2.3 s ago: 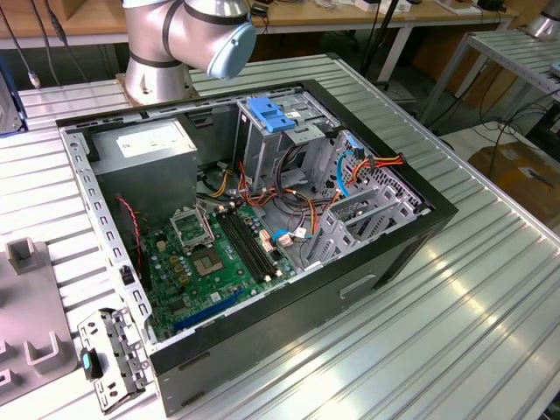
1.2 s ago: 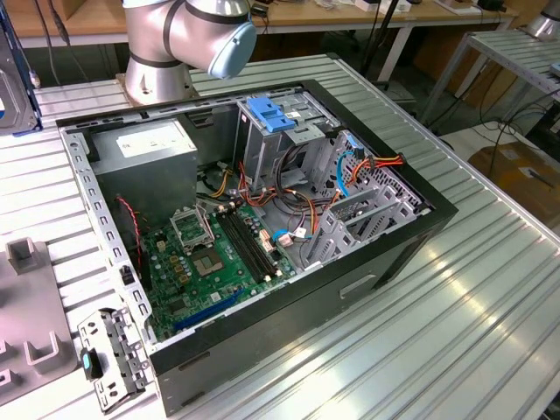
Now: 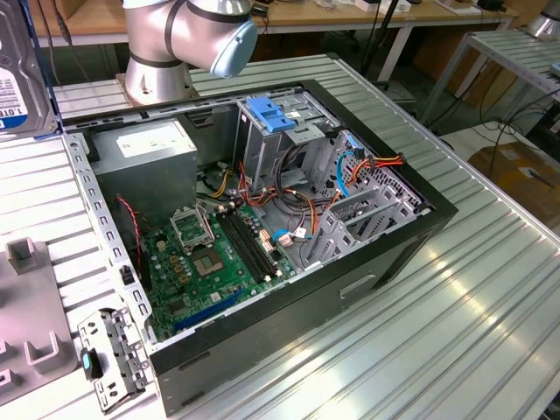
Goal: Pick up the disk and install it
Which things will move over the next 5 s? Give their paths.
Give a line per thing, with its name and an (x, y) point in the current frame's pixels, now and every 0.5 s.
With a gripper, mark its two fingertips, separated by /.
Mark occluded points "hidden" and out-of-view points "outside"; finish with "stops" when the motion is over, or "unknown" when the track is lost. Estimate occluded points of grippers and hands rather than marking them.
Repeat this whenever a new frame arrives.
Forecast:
hard disk in blue caddy: (10, 75) (15, 71) (21, 68) (30, 68) (39, 67) (51, 66) (61, 65) (70, 66) (78, 71) (82, 75) (92, 77)
gripper: outside outside outside outside outside outside (6, 20)/(12, 37) (17, 22)/(23, 38) (24, 26)/(30, 43) (30, 31)/(37, 48) (41, 35)/(48, 52)

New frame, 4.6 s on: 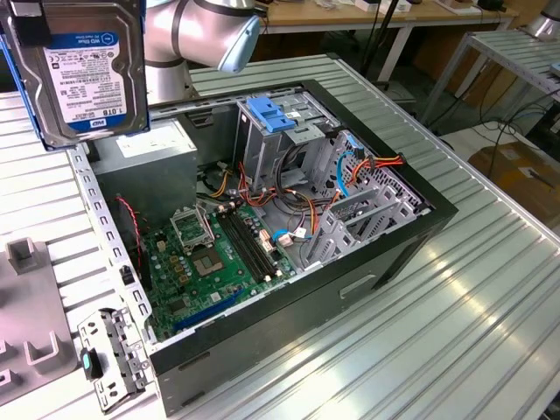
hard disk in blue caddy: (83, 75) (95, 77) (107, 79) (120, 79) (133, 79) (156, 78) (170, 77) (171, 78) stops
gripper: (31, 32)/(38, 48) (43, 35)/(51, 52) (58, 36)/(65, 53) (72, 37)/(80, 54) (92, 38)/(101, 54) (115, 39)/(125, 54) (132, 39)/(142, 54) (133, 39)/(143, 54) (134, 40)/(144, 55) stops

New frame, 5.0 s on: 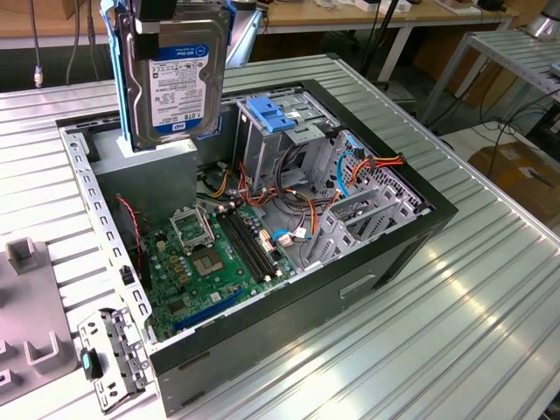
hard disk in blue caddy: (174, 81) (175, 83) (176, 85) (178, 86) (179, 88) (185, 88) (195, 87) (204, 88) (213, 99) (220, 107) (232, 113)
gripper: (136, 43)/(146, 58) (136, 43)/(146, 59) (137, 45)/(147, 60) (138, 47)/(149, 63) (140, 49)/(151, 65) (142, 51)/(153, 68) (161, 50)/(173, 65) (168, 53)/(180, 69) (175, 62)/(187, 78) (186, 74)/(199, 91) (201, 79)/(215, 96)

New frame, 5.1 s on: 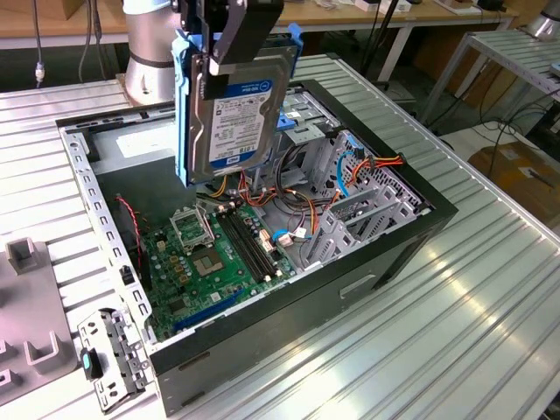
hard disk in blue caddy: (235, 115) (256, 110) (274, 106) (286, 104) (293, 103) (294, 102) (294, 102) (301, 109) (310, 118) (320, 126) (328, 130)
gripper: (205, 79)/(219, 96) (225, 76)/(240, 93) (246, 73)/(260, 89) (261, 71)/(275, 86) (267, 70)/(282, 85) (268, 70)/(283, 85) (268, 69)/(283, 85) (273, 75)/(289, 91) (287, 89)/(303, 106) (297, 98)/(314, 116) (304, 100)/(321, 117)

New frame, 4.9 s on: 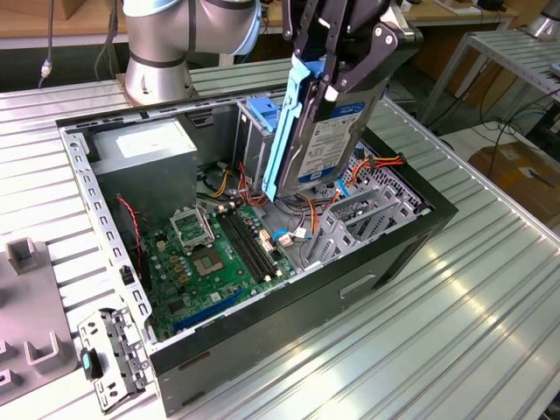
hard disk in blue caddy: (326, 130) (333, 129) (341, 127) (351, 125) (358, 123) (362, 125) (368, 129) (376, 132) (381, 131) stops
gripper: (302, 100)/(320, 117) (310, 99)/(327, 116) (319, 97)/(337, 114) (329, 96)/(347, 112) (337, 95)/(354, 111) (341, 95)/(359, 111) (349, 102)/(367, 119) (357, 105)/(375, 121) (363, 104)/(381, 120) stops

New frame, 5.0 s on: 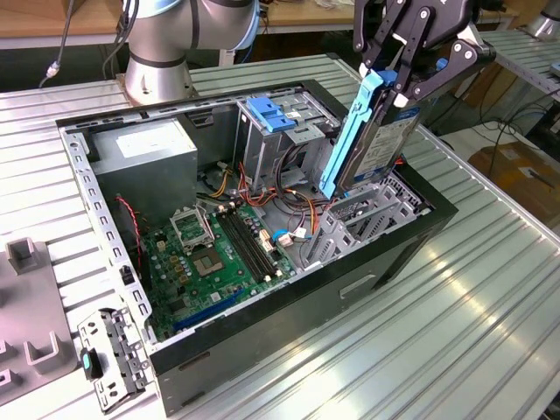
hard disk in blue caddy: (384, 130) (384, 132) (385, 136) (387, 142) (387, 146) (388, 151) (388, 154) (387, 156) (386, 158) (385, 161) (384, 163)
gripper: (366, 104)/(384, 120) (366, 105)/(384, 121) (369, 108)/(386, 124) (372, 115)/(389, 130) (373, 122)/(390, 137) (375, 126)/(392, 141) (375, 131)/(392, 146) (374, 134)/(390, 149) (372, 138)/(388, 153) stops

